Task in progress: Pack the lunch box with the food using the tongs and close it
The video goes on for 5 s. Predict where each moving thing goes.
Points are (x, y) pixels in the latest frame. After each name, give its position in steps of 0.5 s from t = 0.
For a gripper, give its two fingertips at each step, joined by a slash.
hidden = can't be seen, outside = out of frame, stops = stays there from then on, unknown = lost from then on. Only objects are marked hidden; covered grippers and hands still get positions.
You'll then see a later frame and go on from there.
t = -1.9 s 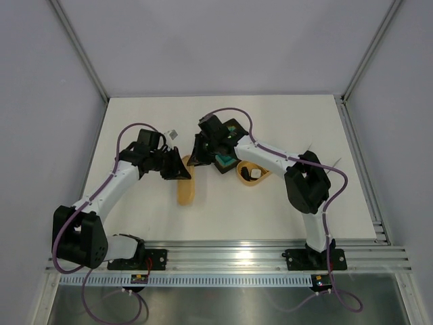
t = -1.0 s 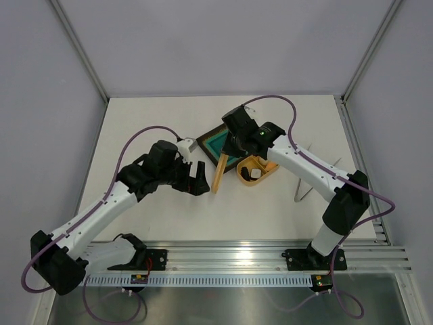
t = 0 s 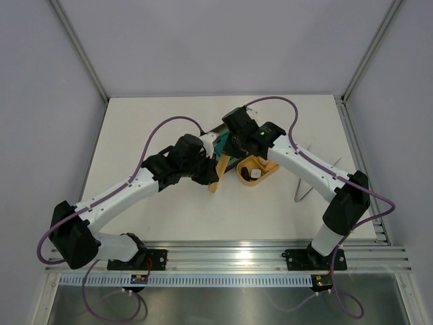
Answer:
orange oval lunch box lid: (221, 168) (224, 163) (227, 148) (235, 142) (235, 142) (241, 142) (254, 147) (258, 155) (258, 158) stops
robot's left gripper: (216, 178)/(218, 179) (217, 176)/(218, 176) (220, 157)/(220, 157) (222, 152)/(222, 152) (220, 154)/(220, 154) (218, 155)/(219, 156) (201, 153)/(213, 151) (195, 161)/(210, 157) (194, 165)/(210, 161) stops
robot's right gripper: (225, 152)/(225, 152) (225, 139)/(246, 147) (253, 153)/(270, 158) (241, 145)/(251, 149) (240, 138)/(242, 138) (246, 139)/(246, 139) (264, 146)/(265, 147) (268, 152)/(269, 154) (266, 157)/(267, 158) (264, 158)/(265, 159) (265, 160)/(266, 162)

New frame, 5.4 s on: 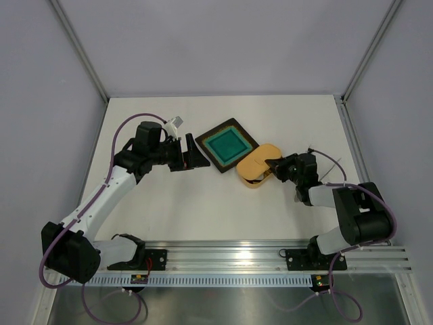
orange oval lunch box lid: (259, 162) (262, 159) (262, 164) (262, 166) (264, 166) (264, 167) (265, 167) (264, 167) (262, 168) (257, 171) (254, 174)
orange oval lunch box base: (260, 169) (260, 169) (260, 169) (261, 170) (262, 170) (262, 170) (262, 170) (262, 170) (261, 171) (257, 174) (253, 176)
robot's left gripper: (194, 166)/(209, 163) (194, 166)/(209, 163) (194, 166)/(209, 163) (194, 168)/(209, 164) (194, 169)/(209, 166) (194, 170)/(209, 166) (199, 173)/(212, 170) (199, 173)/(211, 170) (199, 174)/(211, 171) (199, 173)/(211, 171) (199, 179)/(211, 176)
robot's right gripper: (267, 161)/(268, 163) (270, 158)/(271, 160) (270, 163)/(271, 165) (268, 158)/(272, 168) (269, 155)/(276, 170) (273, 164)/(284, 180) (301, 145)/(302, 146) (292, 153)/(292, 153) (283, 155)/(283, 155) (280, 161)/(280, 161) (276, 164)/(276, 164)

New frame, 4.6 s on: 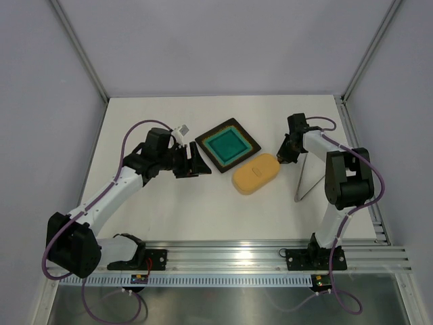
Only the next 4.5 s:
robot's left gripper: (199, 174)/(211, 171) (199, 179)/(212, 176) (206, 178)/(219, 176) (208, 176)/(220, 174) (206, 177)/(219, 175) (201, 176)/(214, 174) stops
robot's right gripper: (279, 163)/(279, 163) (277, 164)/(277, 164) (283, 155)/(283, 155) (267, 168)/(267, 168) (259, 160)/(259, 160) (239, 172)/(239, 172) (247, 165)/(247, 165) (260, 171)/(260, 171) (266, 167)/(266, 167) (269, 166)/(269, 166)

